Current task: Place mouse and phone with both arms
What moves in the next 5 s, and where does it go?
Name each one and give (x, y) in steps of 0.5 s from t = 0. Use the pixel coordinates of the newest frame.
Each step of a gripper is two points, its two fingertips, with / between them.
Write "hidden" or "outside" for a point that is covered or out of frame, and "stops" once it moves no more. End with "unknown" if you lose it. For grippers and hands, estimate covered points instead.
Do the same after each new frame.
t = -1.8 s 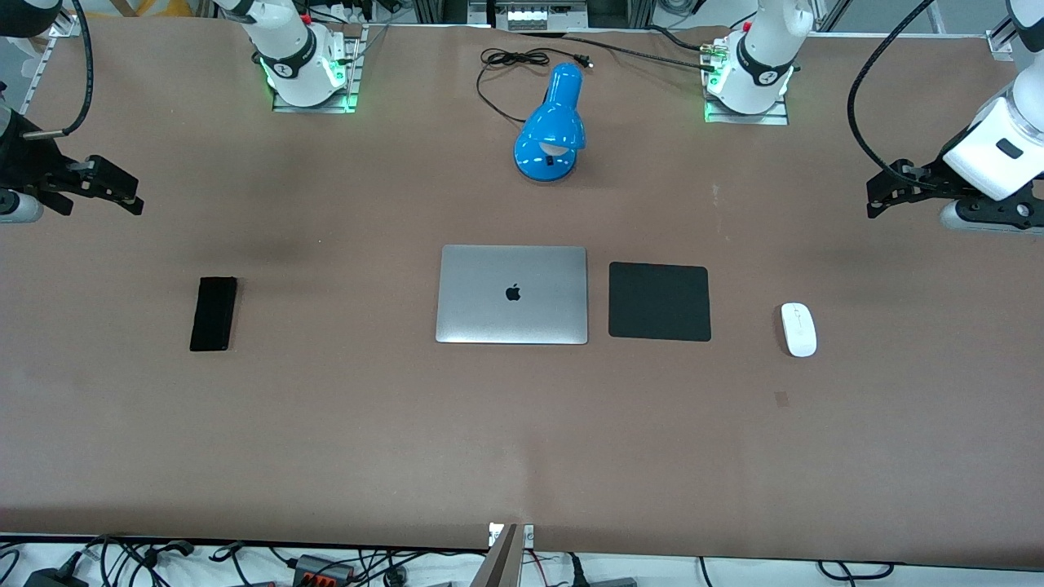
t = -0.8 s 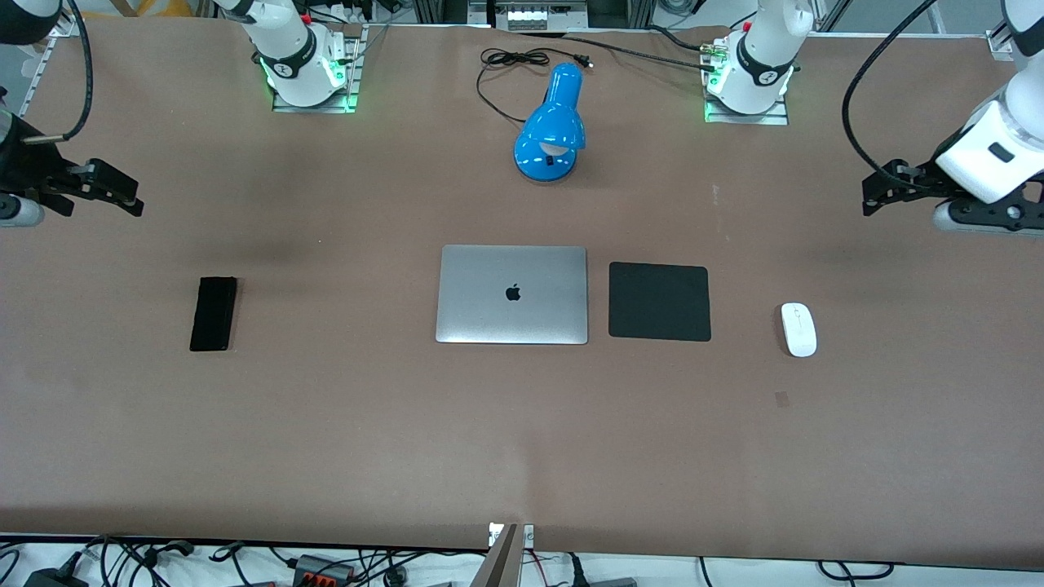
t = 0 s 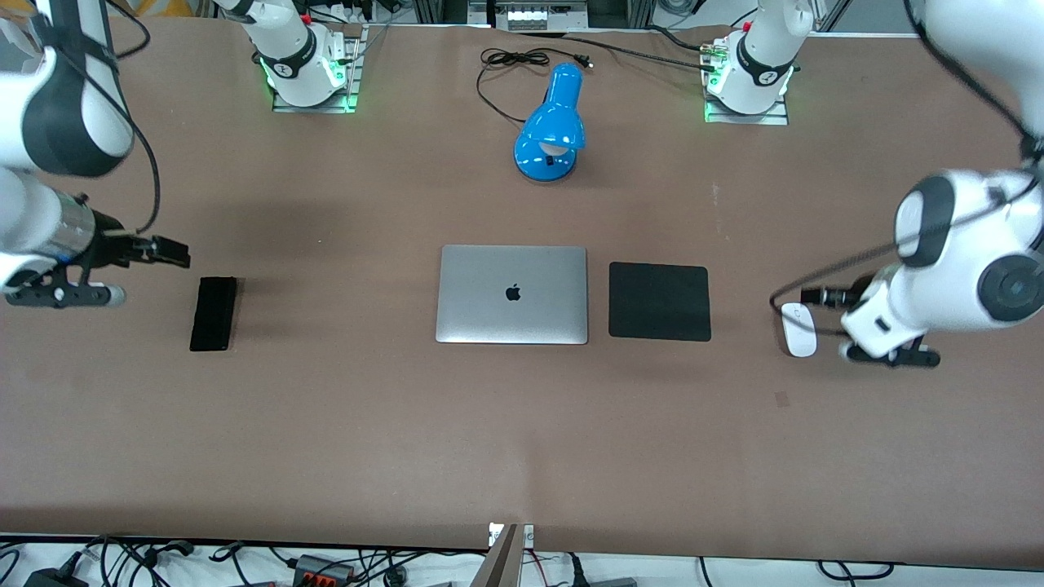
white computer mouse: (798, 329) (798, 329) (798, 329) (798, 329) (798, 329) (801, 332) (748, 317) hidden hidden (666, 302) (666, 302)
robot's left gripper: (808, 298)/(860, 301) (798, 349)/(844, 349) (783, 339)/(826, 340) (782, 338)/(826, 339) (777, 330)/(817, 331) (782, 333)/(810, 333) (749, 319)/(779, 320) (664, 301)/(692, 300) (651, 305)/(678, 304) (648, 309)/(690, 306) (686, 320)/(734, 313)
robot's right gripper: (129, 261)/(184, 261) (161, 303)/(210, 306) (177, 315)/(222, 320) (179, 316)/(224, 321) (183, 315)/(227, 320) (185, 310)/(227, 317) (186, 307)/(227, 314) (188, 306)/(229, 314) (192, 305)/(231, 315) stops

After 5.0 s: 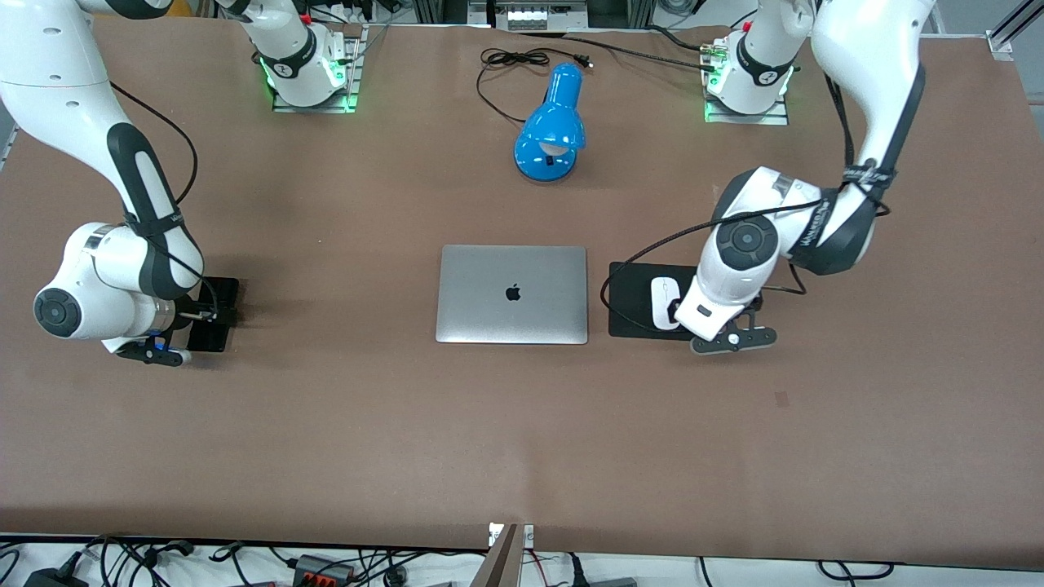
black smartphone: (214, 315) (216, 320) (268, 324) (326, 319) (381, 309) (401, 303) stops
robot's left gripper: (684, 320)/(732, 314) (745, 318)/(800, 319) (805, 264)/(864, 269) (855, 241)/(917, 245) (876, 212)/(940, 213) (872, 217)/(937, 219) (867, 218)/(932, 221) (864, 217)/(930, 220) stops
robot's right gripper: (197, 306)/(231, 312) (199, 311)/(233, 315) (242, 322)/(279, 321) (306, 316)/(341, 317) (369, 300)/(404, 303) (383, 296)/(417, 301) (384, 294)/(418, 299) (372, 305)/(414, 311) (284, 325)/(337, 327) (154, 314)/(216, 314) (54, 285)/(118, 287)

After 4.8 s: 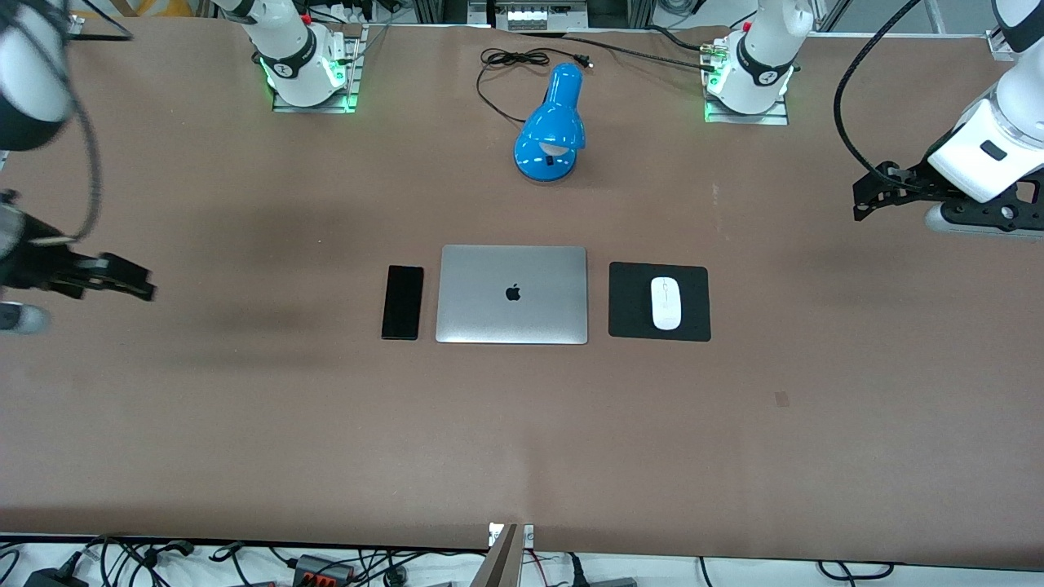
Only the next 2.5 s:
robot's right gripper: (86, 292)/(150, 294) (44, 272)/(111, 273) (66, 242)/(131, 243) (81, 228)/(143, 229) stops

